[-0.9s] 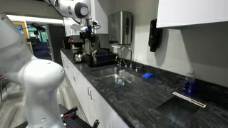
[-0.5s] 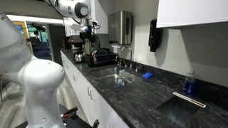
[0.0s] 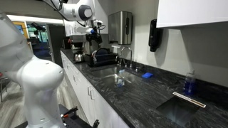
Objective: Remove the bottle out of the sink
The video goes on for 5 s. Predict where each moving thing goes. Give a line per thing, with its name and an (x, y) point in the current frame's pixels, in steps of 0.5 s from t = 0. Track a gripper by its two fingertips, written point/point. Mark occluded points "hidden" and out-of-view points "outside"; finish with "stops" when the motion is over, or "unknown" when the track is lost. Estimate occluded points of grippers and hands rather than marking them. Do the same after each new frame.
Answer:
gripper: (100, 47)/(92, 45) (108, 54)/(100, 52) (113, 60)/(104, 59) (117, 64)/(109, 63) (123, 68)/(116, 67) (122, 71)/(114, 71) (121, 72)/(114, 72) (121, 75)/(113, 75) (124, 76)/(116, 75) (122, 78)/(115, 77) (124, 77)/(117, 76)

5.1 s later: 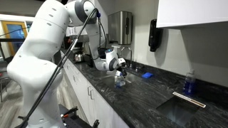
blue dish soap bottle: (121, 82) (121, 82) (121, 82) (121, 78) (126, 70) (134, 65) (142, 69) (145, 72) (143, 74) stops
gripper: (125, 77)/(118, 76) (126, 77)/(121, 76) (125, 77)/(121, 76) (125, 72)/(121, 71) (130, 63)/(126, 62) (140, 59)/(135, 58) (149, 62)/(144, 61) (149, 65)/(145, 65) (149, 66)/(143, 66) (149, 65)/(141, 64) (135, 70)/(127, 69)

